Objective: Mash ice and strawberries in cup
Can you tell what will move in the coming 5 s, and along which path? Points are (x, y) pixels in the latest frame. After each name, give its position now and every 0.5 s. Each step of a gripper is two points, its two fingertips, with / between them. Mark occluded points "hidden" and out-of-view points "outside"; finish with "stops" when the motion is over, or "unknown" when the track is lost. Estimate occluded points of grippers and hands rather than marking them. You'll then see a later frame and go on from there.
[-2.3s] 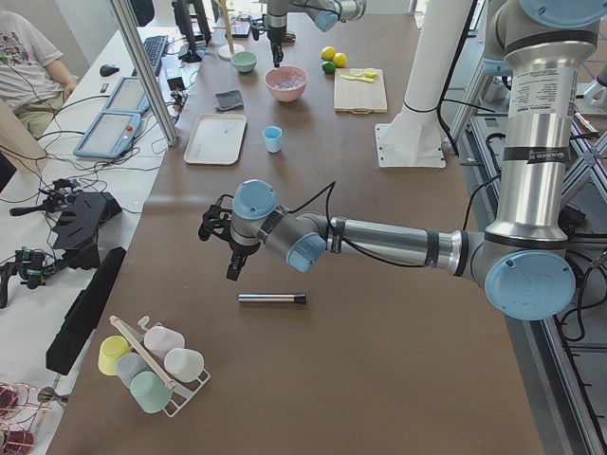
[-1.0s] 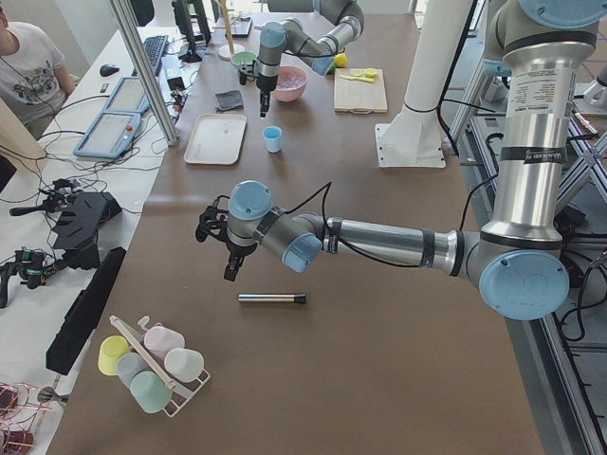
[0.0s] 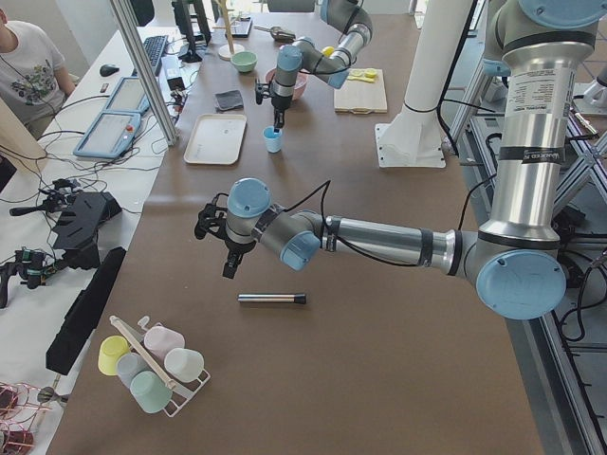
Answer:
robot's left gripper: (231, 272)/(242, 244) (231, 272)/(242, 244) (231, 272)/(243, 244) (227, 267)/(239, 239) (219, 252)/(233, 226) (236, 225)/(250, 204) (255, 215)/(268, 198) (257, 231)/(269, 214) (255, 240)/(267, 223) stops
robot's right gripper: (274, 131)/(274, 128) (274, 131)/(274, 128) (272, 131)/(272, 126) (269, 130)/(269, 120) (261, 96)/(261, 87) (267, 54)/(266, 46) (273, 31)/(271, 23) (277, 28)/(275, 20) stops

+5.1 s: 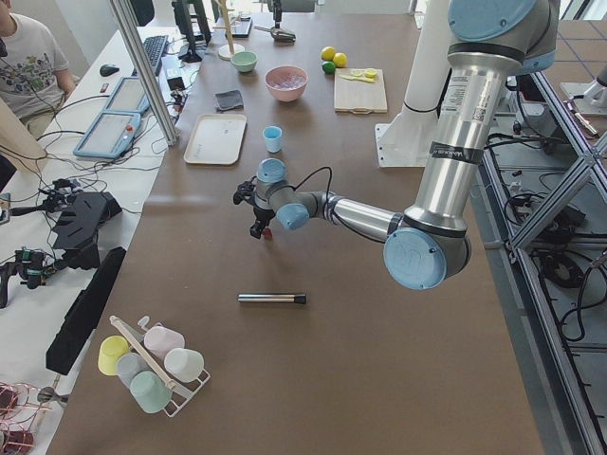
red strawberry: (267, 233) (267, 233) (266, 233) (263, 222) (257, 179) (263, 154) (268, 129) hidden hidden hidden hidden
robot's left gripper: (257, 237)/(266, 225) (259, 238)/(265, 229) (260, 237)/(264, 231) (257, 232)/(261, 227) (250, 176)/(253, 170) (262, 131)/(265, 125) (267, 122)/(269, 117) (263, 130)/(265, 125) (267, 132)/(269, 128) (266, 131)/(272, 118) (246, 151)/(252, 134)

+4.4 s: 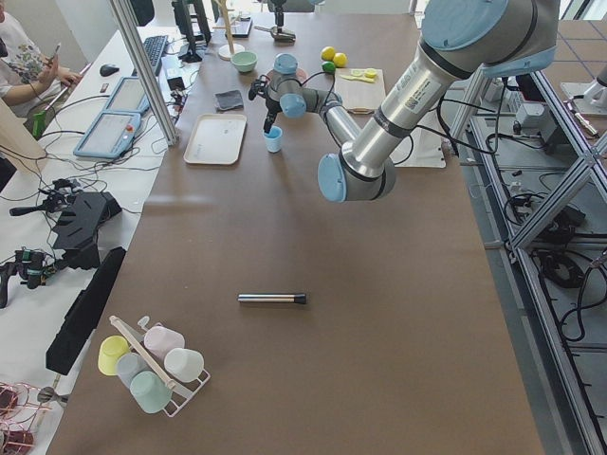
steel muddler with black tip: (272, 298) (272, 298) (272, 298) (272, 298) (272, 298) (272, 298) (272, 298) (272, 298) (272, 298) (263, 282) (253, 266)
robot's left gripper: (267, 132)/(272, 120) (252, 144)/(258, 127) (214, 192)/(219, 172) (193, 244)/(200, 220) (209, 289)/(215, 264) (229, 312)/(234, 285) (240, 319)/(245, 293) (246, 313)/(251, 288) (249, 308)/(253, 288) (249, 298)/(251, 290) (238, 285)/(240, 277)

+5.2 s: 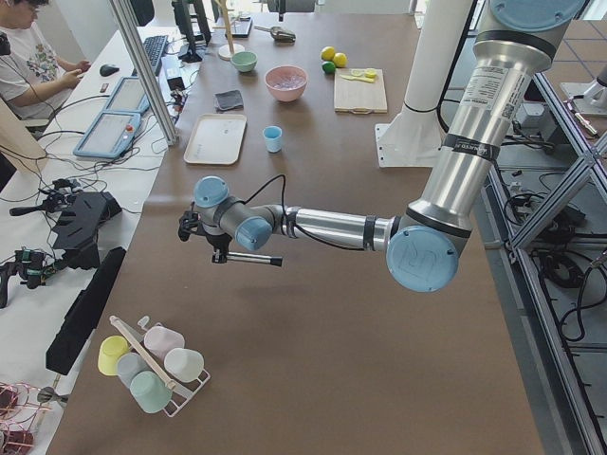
steel muddler with black tip: (249, 258) (242, 189) (251, 149) (261, 113) (266, 92) (263, 93) (260, 102) (258, 111) stops
robot's left gripper: (225, 262)/(227, 255) (218, 189)/(219, 182) (233, 134)/(235, 128) (247, 95)/(249, 89) (253, 78)/(255, 72) (249, 82)/(251, 77) (245, 92)/(247, 87) (243, 101)/(245, 96) (244, 106)/(246, 101) (245, 96)/(247, 91) (242, 90)/(244, 85)
robot's right gripper: (280, 21)/(277, 12) (281, 21)/(278, 13) (286, 19)/(283, 11) (292, 14)/(289, 6) (295, 8)/outside stops

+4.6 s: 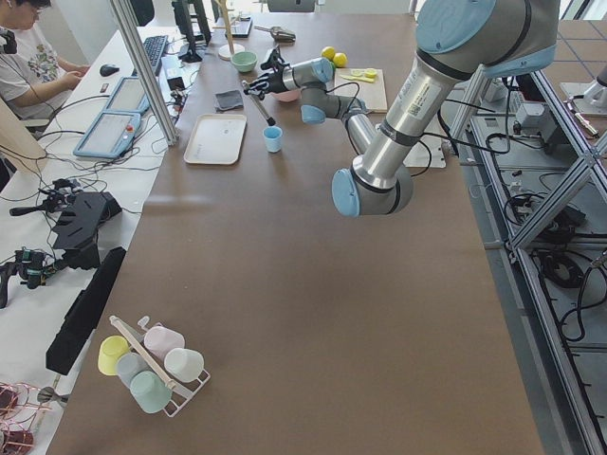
steel muddler with black tip: (259, 103) (259, 109) (260, 116) (255, 112) (247, 99) (232, 130) (236, 181) (246, 237) (256, 279) (263, 287) (266, 290)
robot's left gripper: (245, 93)/(247, 89) (242, 91)/(244, 86) (243, 104)/(246, 100) (248, 107)/(250, 102) (235, 87)/(238, 82) (210, 114)/(213, 108) (202, 182)/(204, 175) (214, 249)/(215, 241) (232, 286)/(233, 278) (240, 290)/(241, 282) (242, 293)/(244, 280)

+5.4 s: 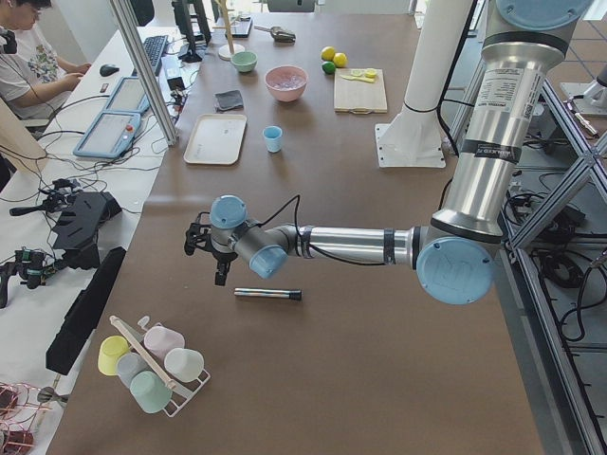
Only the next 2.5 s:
robot's left gripper: (223, 282)/(229, 255) (197, 262)/(203, 234) (186, 255)/(192, 224) (179, 256)/(188, 226) (186, 265)/(196, 235) (217, 288)/(225, 256)
robot's right gripper: (299, 5)/outside (299, 5)/outside (299, 11)/(300, 3) (297, 16)/(298, 7) stops

